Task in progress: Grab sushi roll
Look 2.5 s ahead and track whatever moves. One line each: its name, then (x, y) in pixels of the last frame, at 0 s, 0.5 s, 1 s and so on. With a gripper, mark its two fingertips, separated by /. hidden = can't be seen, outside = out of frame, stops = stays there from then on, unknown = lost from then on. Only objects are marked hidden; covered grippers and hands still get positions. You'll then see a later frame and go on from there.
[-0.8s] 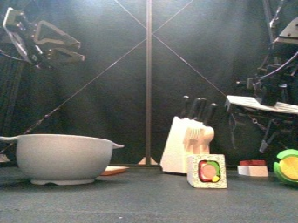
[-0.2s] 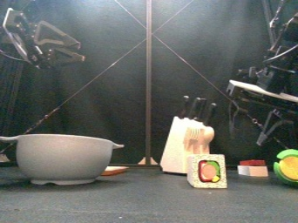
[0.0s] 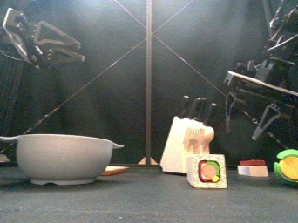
right gripper: (228, 131)/(254, 139) (211, 102)/(238, 117) (195, 115)/(229, 128) (187, 142)/(224, 152) (182, 167)/(220, 172) (185, 180)/(215, 174)

